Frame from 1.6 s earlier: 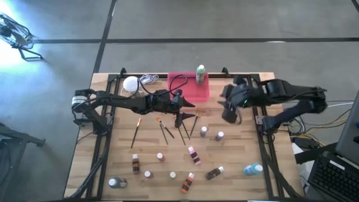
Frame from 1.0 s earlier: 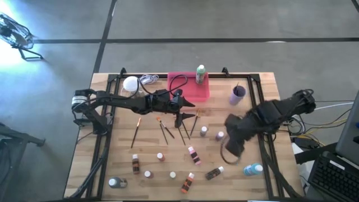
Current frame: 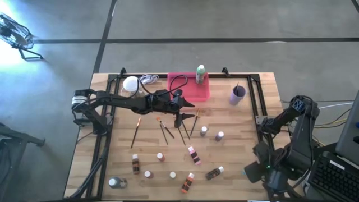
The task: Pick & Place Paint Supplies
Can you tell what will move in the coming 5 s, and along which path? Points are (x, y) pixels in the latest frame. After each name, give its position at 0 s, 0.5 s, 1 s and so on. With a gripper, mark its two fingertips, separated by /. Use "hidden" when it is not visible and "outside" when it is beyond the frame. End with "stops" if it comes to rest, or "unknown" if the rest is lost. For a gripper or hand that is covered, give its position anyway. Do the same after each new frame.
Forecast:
light blue paint bottle: (253, 169) hidden hidden hidden hidden hidden (253, 151) (248, 142) (241, 127) (229, 109) (216, 91)
robot's left gripper: (195, 107)/(195, 116) (195, 107)/(195, 116) (195, 107)/(195, 116) (195, 107)/(195, 116) (195, 107)/(195, 116) (195, 107)/(195, 116) (195, 107)/(195, 116) (195, 107)/(195, 116) (195, 107)/(195, 116) (189, 96)/(191, 105) (174, 89)/(177, 98)
robot's right gripper: (255, 168)/(261, 164) (258, 168)/(266, 165) (257, 170)/(263, 167) (259, 170)/(264, 168) (260, 170)/(264, 168) (260, 169)/(264, 167) (263, 161)/(266, 158) (253, 144)/(257, 141) (246, 129)/(249, 126) (234, 113)/(236, 110) (221, 94)/(223, 90)

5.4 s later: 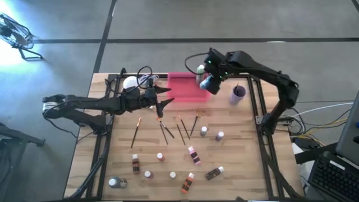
robot's left gripper: (172, 89)/(175, 98) (171, 89)/(174, 98) (171, 89)/(174, 98) (171, 89)/(174, 98) (171, 89)/(174, 98) (171, 89)/(174, 98) (171, 90)/(174, 99) (163, 97)/(166, 105) (148, 104)/(152, 110) (136, 105)/(143, 109) (133, 116)/(140, 119)
robot's right gripper: (212, 82)/(214, 79) (208, 81)/(210, 78) (207, 81)/(209, 78) (208, 80)/(210, 77) (210, 77)/(214, 71) (214, 72)/(218, 67) (213, 79)/(215, 75) (219, 89)/(219, 88) (222, 95)/(222, 95) (213, 96)/(214, 95) (212, 101)/(214, 99)

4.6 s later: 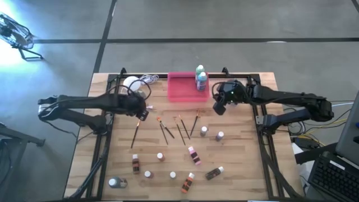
black paintbrush with orange bristles: (136, 133) (136, 133) (136, 133) (136, 133) (135, 133) (141, 130) (150, 124) (160, 119) (174, 115) (180, 115) (186, 115)
robot's left gripper: (134, 107)/(141, 111) (133, 117)/(140, 121) (135, 120)/(142, 124) (136, 120)/(142, 123) (137, 121)/(140, 123) (138, 122)/(139, 123) (148, 117)/(149, 117) (170, 109)/(170, 110) (183, 107)/(183, 107) (187, 108)/(187, 109) (195, 109)/(195, 109)
robot's right gripper: (213, 98)/(214, 96) (212, 101)/(214, 99) (211, 100)/(213, 98) (212, 99)/(212, 98) (211, 99)/(212, 98) (211, 100)/(213, 97) (209, 101)/(211, 98) (198, 110)/(198, 106) (195, 111)/(195, 108) stops

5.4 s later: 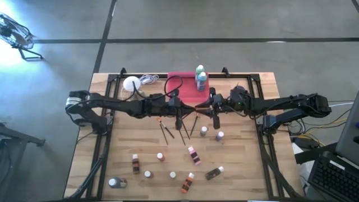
black paintbrush with orange bristles: (188, 114) (188, 114) (188, 114) (190, 114) (199, 101) (220, 89) (238, 84) (238, 88) hidden hidden (236, 92)
robot's left gripper: (195, 109)/(195, 109) (196, 109)/(196, 109) (195, 109)/(196, 109) (194, 104)/(195, 111) (179, 91)/(183, 100) (169, 89)/(173, 98) stops
robot's right gripper: (195, 110)/(195, 108) (195, 109)/(195, 109) (195, 109)/(195, 109) (195, 109)/(195, 109) (197, 102)/(197, 102) (219, 82)/(219, 82) (241, 75)/(241, 75) (244, 81)/(244, 81) (242, 84)/(242, 84) (240, 86)/(240, 86) (239, 87)/(239, 87)

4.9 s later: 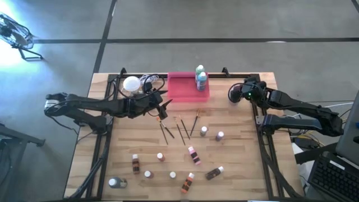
robot's left gripper: (168, 91)/(172, 99) (168, 91)/(172, 99) (168, 91)/(172, 99) (168, 91)/(172, 99) (159, 99)/(165, 105) (149, 108)/(156, 111) (149, 115)/(156, 116) (153, 119)/(160, 119) (156, 118)/(163, 119) (157, 119)/(161, 119) (159, 118)/(159, 118)
robot's right gripper: (240, 87)/(240, 87) (239, 87)/(241, 86) (239, 76)/(246, 75) (218, 81)/(220, 77) (205, 101)/(206, 97) (202, 109)/(202, 107) stops

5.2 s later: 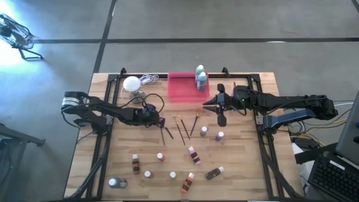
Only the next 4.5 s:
thick black paintbrush: (166, 128) (166, 128) (168, 128) (174, 127) (178, 127) stops
robot's left gripper: (159, 118)/(159, 118) (161, 115)/(161, 115) (161, 113)/(161, 113) (161, 114)/(161, 114) (148, 112)/(151, 113) (150, 112)/(157, 113) (153, 113)/(160, 114) (153, 114)/(159, 116) stops
robot's right gripper: (203, 108)/(203, 105) (203, 108)/(203, 105) (202, 108)/(202, 106) (189, 114)/(189, 111) stops

